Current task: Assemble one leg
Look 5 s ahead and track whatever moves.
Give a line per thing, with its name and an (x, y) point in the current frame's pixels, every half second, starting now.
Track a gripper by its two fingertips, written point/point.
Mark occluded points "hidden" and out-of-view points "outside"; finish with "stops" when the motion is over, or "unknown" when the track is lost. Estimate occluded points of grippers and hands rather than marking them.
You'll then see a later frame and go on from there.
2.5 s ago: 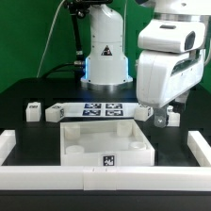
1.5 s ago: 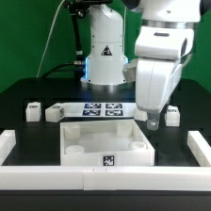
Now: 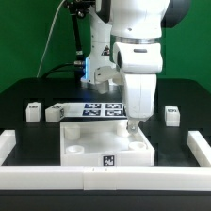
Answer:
white square tabletop: (103, 143) (103, 143) (103, 143) (103, 144) (102, 146) (102, 146) (125, 147) (149, 150) (155, 151) stops
gripper: (132, 130)/(127, 117) (122, 130)/(117, 118) (109, 136)/(106, 122) (107, 137)/(105, 127) (106, 133)/(106, 131) (106, 133)/(106, 131) (129, 132)/(129, 130) (154, 136)/(153, 135) (156, 136)/(156, 134) (157, 142)/(153, 129) (157, 140)/(153, 124)

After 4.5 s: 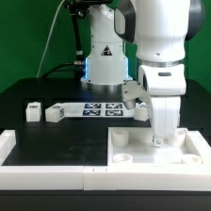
gripper: (157, 142)/(153, 129) (157, 140)/(153, 124) (149, 104)/(149, 93) (145, 105)/(153, 96) (144, 107)/(166, 101) (155, 103)/(182, 102) (155, 102)/(183, 102) (158, 100)/(185, 100) (157, 107)/(185, 106) (160, 113)/(187, 112) (158, 113)/(184, 113)

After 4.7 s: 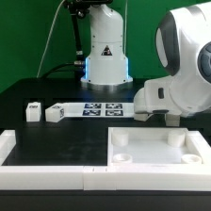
white table leg with tags: (172, 116) (172, 116) (172, 116) (172, 105) (174, 99) (178, 98) (181, 95) (183, 93) (184, 99) (186, 107) (189, 114)
gripper: (159, 113)/(185, 113) (161, 113)/(181, 113) (165, 113)/(177, 113) (165, 102)/(177, 101) (166, 95)/(178, 95) (169, 96)/(182, 95) (173, 89)/(187, 87) (174, 88)/(188, 86) (176, 93)/(190, 91) (175, 104)/(191, 102) (176, 105)/(192, 102)

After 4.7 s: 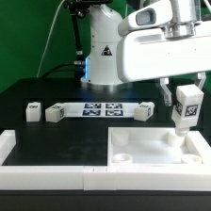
white table leg with tags: (187, 110) (190, 118) (194, 125) (197, 133) (196, 135) (195, 138) stops
gripper: (175, 104)/(191, 102) (179, 110)/(196, 107) (183, 122)/(199, 119) (186, 128)/(202, 125) (184, 132)/(200, 129) (183, 134)/(199, 131) (175, 135)/(206, 130) (172, 135)/(209, 130) (174, 126)/(209, 120) (173, 122)/(209, 116) (171, 120)/(209, 114)

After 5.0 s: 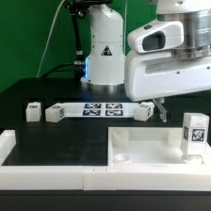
gripper: (171, 120)/(209, 114) (171, 124)/(209, 118) (179, 125)/(206, 120) (182, 124)/(200, 121) (183, 122)/(202, 122) (188, 120)/(205, 123) (189, 118)/outside (185, 119)/outside (180, 125)/outside (183, 130)/outside (177, 130)/(204, 119)

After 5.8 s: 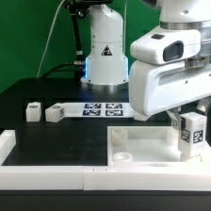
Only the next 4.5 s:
gripper: (182, 127)/(196, 122) (182, 127)/(201, 125) (186, 126)/(204, 128) (188, 126)/(209, 129) (178, 127)/outside (179, 131)/outside (180, 134)/outside (186, 133)/(202, 129) (182, 131)/(201, 131) (190, 131)/(205, 134)

